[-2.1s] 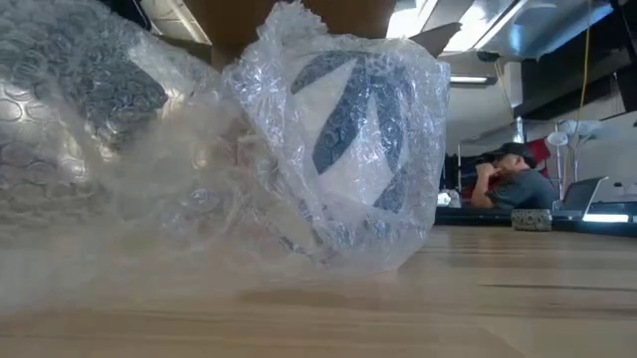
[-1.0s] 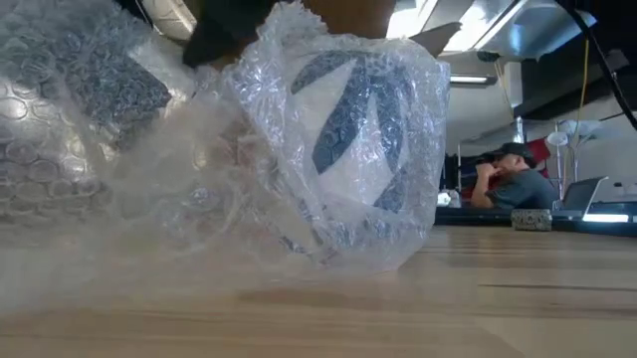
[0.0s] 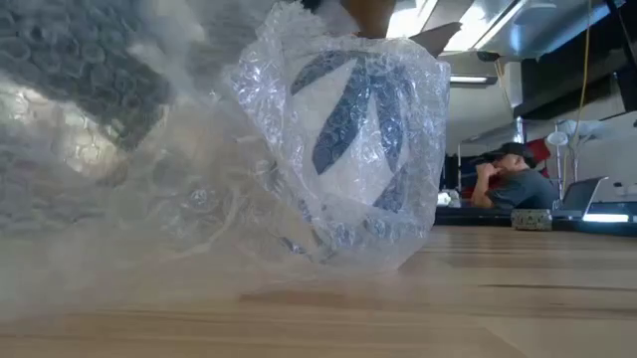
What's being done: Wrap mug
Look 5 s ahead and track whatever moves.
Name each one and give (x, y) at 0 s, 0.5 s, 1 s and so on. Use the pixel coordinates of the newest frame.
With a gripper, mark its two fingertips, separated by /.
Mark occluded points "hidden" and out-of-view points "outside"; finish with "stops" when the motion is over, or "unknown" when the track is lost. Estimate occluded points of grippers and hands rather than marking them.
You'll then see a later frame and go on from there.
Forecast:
blue and white patterned mug: (340, 159) (340, 159) (340, 159) (342, 158) (350, 154) (360, 151) (355, 155) (363, 151) (344, 155) stops
clear bubble wrap sheet: (214, 154) (216, 151) (215, 149) (218, 157) (252, 157) (294, 154) (288, 166) (313, 167) (318, 179) stops
left gripper: (169, 94)/(131, 147) (166, 104)/(139, 131) (178, 99)/(160, 110) (196, 87)/(177, 107) (191, 87)/(169, 109) (181, 89)/(157, 111) (195, 81)/(170, 99) (186, 79)/(159, 96) (197, 80)/(171, 97) (171, 75)/(147, 97) (174, 69)/(140, 102)
right gripper: (199, 85)/(239, 55) (208, 85)/(245, 55) (317, 60)/(338, 49) outside outside outside outside outside outside outside outside

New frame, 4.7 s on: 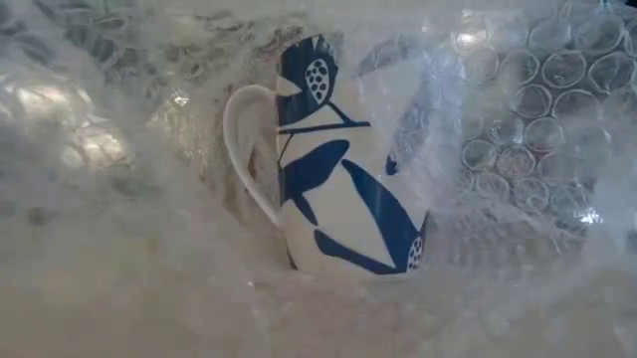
blue and white patterned mug: (344, 155) (344, 155) (344, 155) (344, 155) (344, 155) (344, 155) (341, 154) (334, 151) (326, 148) (328, 145) (333, 141)
left gripper: (159, 75)/(134, 99) (184, 65)/(144, 104) (179, 65)/(139, 102) (189, 80)/(159, 129) (189, 86)/(159, 118) (187, 90)/(159, 111) (173, 96)/(149, 113) (147, 108)/(122, 122) (120, 120)/(95, 131) outside outside

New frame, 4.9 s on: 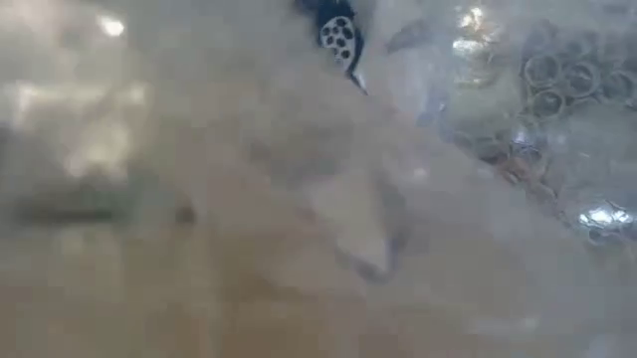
blue and white patterned mug: (333, 141) (333, 141) (333, 141) (327, 135) (316, 124) (320, 130) (316, 136) (301, 134) (293, 134) (285, 134) (277, 134)
clear bubble wrap sheet: (318, 174) (325, 171) (331, 168) (340, 150) (351, 120) (333, 147) (275, 167) (210, 162) (214, 165) stops
left gripper: outside outside (159, 85)/(149, 80) (156, 78)/(149, 71) (150, 67)/(149, 57) (173, 130)/(166, 131) (194, 163)/(173, 179) (199, 139)/(164, 164) outside outside outside

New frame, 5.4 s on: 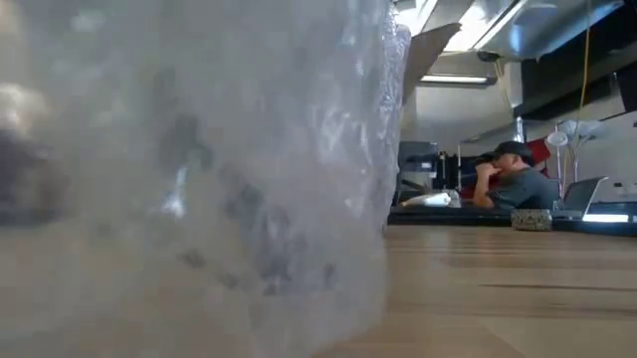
blue and white patterned mug: (269, 134) (277, 134) (279, 134) (278, 134) (271, 134) (266, 138) (276, 146) (288, 153) (294, 160) (287, 163) (287, 163)
clear bubble wrap sheet: (199, 169) (207, 174) (209, 172) (205, 166) (193, 155) (187, 146) (203, 148) (229, 153) (243, 157) (224, 157) (224, 157)
left gripper: outside outside outside outside outside (35, 30)/(15, 45) (70, 70)/(52, 85) (128, 138)/(114, 152) (162, 171)/(148, 185) (129, 106)/(111, 116) (111, 38)/(99, 50)
right gripper: outside outside outside outside outside (323, 45)/(348, 35) (326, 51)/(352, 42) (330, 62)/(359, 53) (333, 66)/(362, 59) (331, 49)/(357, 46) (323, 25)/(353, 22)

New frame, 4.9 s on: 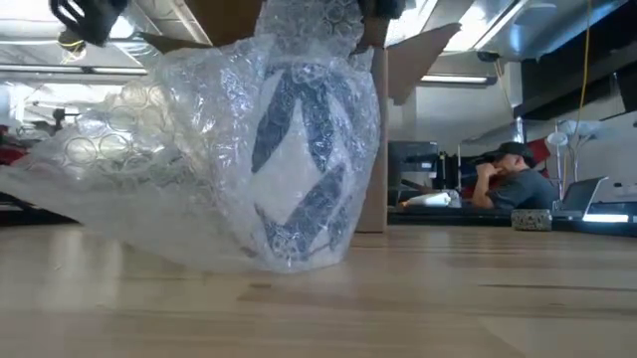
blue and white patterned mug: (287, 163) (287, 163) (285, 162) (287, 161) (269, 157) (269, 157) (269, 157) (273, 156) (281, 153) (268, 157) (268, 157)
clear bubble wrap sheet: (224, 157) (224, 157) (219, 159) (219, 161) (194, 154) (194, 154) (194, 154) (197, 151) (201, 145) (191, 151) (191, 151)
left gripper: (108, 35)/(98, 45) (124, 50)/(105, 72) (65, 28)/(48, 49) (88, 40)/(70, 48) (154, 42)/(99, 85) (170, 48)/(113, 82) (186, 54)/(127, 80) (134, 53)/(92, 72) (42, 50)/(30, 60) (16, 76)/(8, 84) outside
right gripper: (323, 25)/(353, 22) outside (284, 58)/(328, 52) (309, 80)/(333, 78) (284, 65)/(323, 58) (291, 57)/(320, 50) (299, 49)/(317, 43) (311, 58)/(331, 53) (318, 68)/(343, 62) (289, 55)/(323, 50) (333, 8)/(358, 14)

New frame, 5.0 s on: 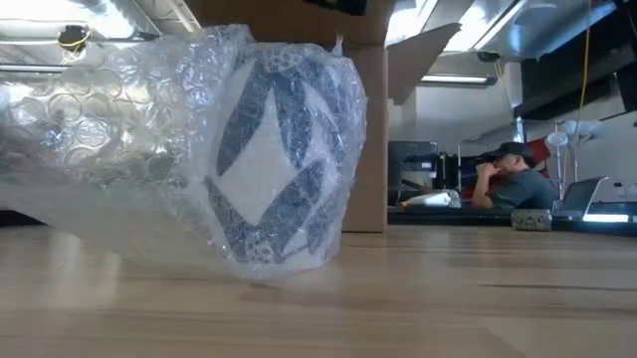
blue and white patterned mug: (268, 157) (268, 157) (279, 152) (318, 131) hidden hidden hidden hidden hidden hidden hidden
clear bubble wrap sheet: (191, 151) (191, 151) (207, 147) (267, 131) hidden hidden hidden hidden hidden hidden hidden
left gripper: outside outside outside outside outside outside (167, 160)/(159, 168) (175, 130)/(169, 135) (182, 132)/(176, 137) (174, 162)/(167, 167) (175, 152)/(168, 158)
right gripper: (333, 8)/(358, 14) (284, 41)/(334, 30) (301, 113)/(321, 89) (322, 134)/(333, 104) outside outside outside outside outside outside outside

